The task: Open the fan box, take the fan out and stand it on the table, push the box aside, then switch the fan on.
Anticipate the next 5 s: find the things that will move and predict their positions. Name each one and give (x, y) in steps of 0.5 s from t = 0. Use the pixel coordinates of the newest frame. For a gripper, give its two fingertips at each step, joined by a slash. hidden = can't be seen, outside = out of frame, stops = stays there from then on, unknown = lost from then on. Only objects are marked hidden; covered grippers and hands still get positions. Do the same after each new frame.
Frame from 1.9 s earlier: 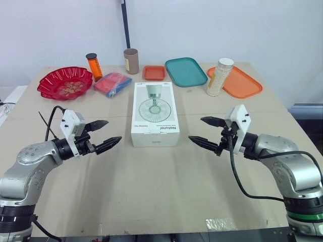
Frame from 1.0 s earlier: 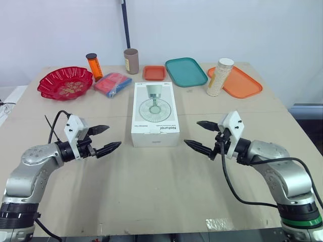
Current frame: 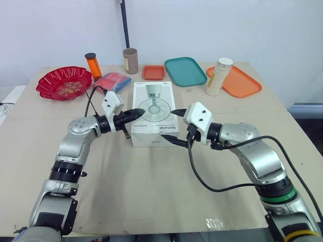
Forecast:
white fan box: (155, 114) (155, 114) (153, 113) (150, 109) (149, 107) (148, 107) (148, 107) (147, 109) stops
left gripper: (143, 110)/(145, 111) (141, 115)/(142, 117) (139, 115)/(141, 116) (139, 116)/(141, 117) (137, 118)/(138, 119) (133, 121)/(134, 123) (129, 124)/(130, 126) (127, 125)/(128, 127) (123, 115)/(124, 117) (127, 102)/(129, 103) (130, 107)/(131, 109)
right gripper: (171, 112)/(160, 135) (161, 117)/(154, 139) (164, 114)/(155, 134) (171, 104)/(159, 122) (175, 102)/(163, 117) (177, 104)/(165, 118) (178, 106)/(168, 119) (180, 111)/(168, 122) (190, 115)/(175, 125) (197, 116)/(183, 127) (180, 125)/(170, 140)

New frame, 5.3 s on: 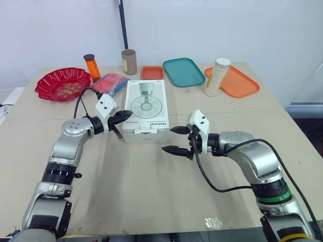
white fan box: (147, 111) (147, 111) (147, 111) (146, 114) (146, 119) stops
left gripper: (131, 111)/(133, 112) (131, 111)/(133, 113) (131, 112)/(132, 114) (130, 115)/(131, 116) (130, 113)/(131, 115) (127, 113)/(129, 114) (121, 113)/(123, 115) (119, 94)/(121, 96) (130, 113)/(132, 115) stops
right gripper: (170, 130)/(161, 148) (171, 133)/(163, 152) (170, 135)/(164, 154) (167, 136)/(162, 156) (168, 144)/(163, 165) (168, 141)/(162, 160) (158, 126)/(152, 147) (156, 117)/(147, 134) (155, 119)/(147, 134) (154, 126)/(149, 134) (161, 138)/(160, 140)

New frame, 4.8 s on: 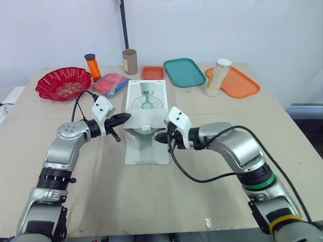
left gripper: (130, 113)/(131, 115) (131, 113)/(133, 115) (131, 114)/(132, 116) (131, 114)/(133, 115) (132, 114)/(134, 115) (132, 114)/(134, 115) (132, 114)/(134, 116) (132, 117)/(134, 119) (132, 124)/(134, 125) (133, 130)/(134, 132) (123, 134)/(125, 136)
right gripper: (155, 136)/(154, 139) (165, 137)/(164, 139) (159, 129)/(158, 131) (163, 130)/(162, 132) (177, 133)/(176, 135) (175, 129)/(174, 131) (171, 132)/(170, 135) (167, 135)/(166, 138) (159, 129)/(158, 131) (151, 122)/(150, 124) (147, 120)/(146, 122)

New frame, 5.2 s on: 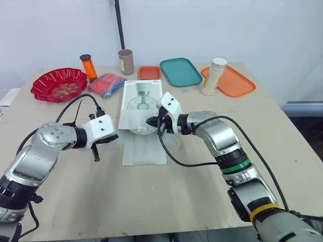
left gripper: (117, 135)/(119, 137) (115, 130)/(117, 132) (122, 128)/(124, 129) (126, 136)/(128, 137) (131, 145)/(132, 146) (135, 153)/(137, 154) (135, 149)/(137, 150) (143, 144)/(145, 146) (151, 140)/(153, 141) (154, 135)/(156, 137) (153, 131)/(155, 132)
right gripper: (147, 120)/(146, 122) (146, 119)/(145, 121) (146, 118)/(145, 120) (145, 118)/(144, 120) (147, 116)/(146, 118) (162, 109)/(161, 111) (170, 115)/(169, 117) stops

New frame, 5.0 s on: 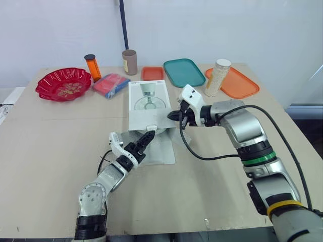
left gripper: (153, 131)/(155, 132) (153, 128)/(154, 130) (152, 130)/(153, 132) (152, 132)/(153, 134) (151, 133)/(152, 135) (147, 142)/(148, 143) (148, 138)/(149, 140) (152, 130)/(153, 132) (155, 128)/(156, 130) stops

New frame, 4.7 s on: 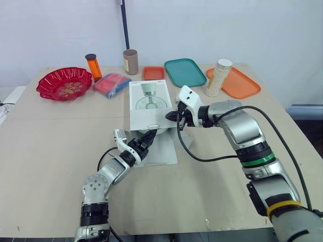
mint green desk fan: (152, 114) (152, 115) (151, 115) (151, 119) (150, 124) (150, 125) (150, 129) (150, 135) (150, 141) (149, 145) (149, 145)
left gripper: (156, 129)/(157, 131) (155, 130)/(156, 132) (154, 130)/(155, 132) (153, 136)/(154, 138) (152, 144)/(152, 148) (151, 141)/(149, 148) (149, 142)/(148, 148) (147, 145)/(147, 149) (146, 150)/(147, 152) (141, 151)/(142, 154) (133, 146)/(132, 149)

